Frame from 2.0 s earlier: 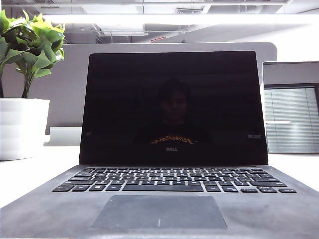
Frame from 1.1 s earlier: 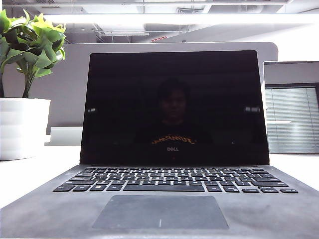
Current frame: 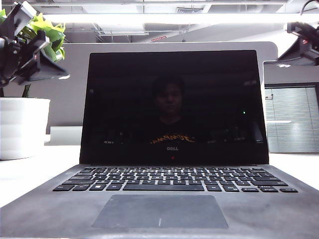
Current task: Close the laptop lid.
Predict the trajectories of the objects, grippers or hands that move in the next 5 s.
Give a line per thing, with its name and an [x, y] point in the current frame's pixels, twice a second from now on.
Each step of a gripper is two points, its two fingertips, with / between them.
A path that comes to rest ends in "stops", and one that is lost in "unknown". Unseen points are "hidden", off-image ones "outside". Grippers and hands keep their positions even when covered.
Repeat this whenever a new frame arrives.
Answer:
silver Dell laptop: [170, 152] [170, 152] [170, 152] [170, 151] [170, 148] [170, 142] [170, 138] [170, 134] [167, 143] [165, 167] [168, 196]
robot's left gripper: [66, 73]/[66, 73] [83, 77]/[83, 77] [89, 70]/[89, 70] [91, 69]/[91, 69] [90, 67]/[90, 66] [92, 67]/[92, 67] [92, 75]/[92, 75] [92, 80]/[92, 80] [74, 93]/[74, 93] [66, 130]/[66, 130] [51, 167]/[51, 167]
robot's right gripper: [275, 63]/[275, 63] [258, 68]/[258, 68] [248, 66]/[248, 66] [246, 66]/[246, 66] [246, 71]/[246, 71] [244, 64]/[244, 64] [244, 62]/[244, 62] [246, 72]/[246, 72] [260, 106]/[260, 106] [264, 131]/[264, 131] [288, 173]/[288, 173]

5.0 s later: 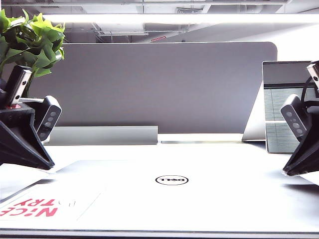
robot's left gripper: [51, 167]/[51, 167] [52, 160]/[52, 160] [29, 75]/[29, 75] outside outside outside outside outside outside stops
robot's right gripper: [288, 173]/[288, 173] [269, 143]/[269, 143] [294, 80]/[294, 80] outside outside stops

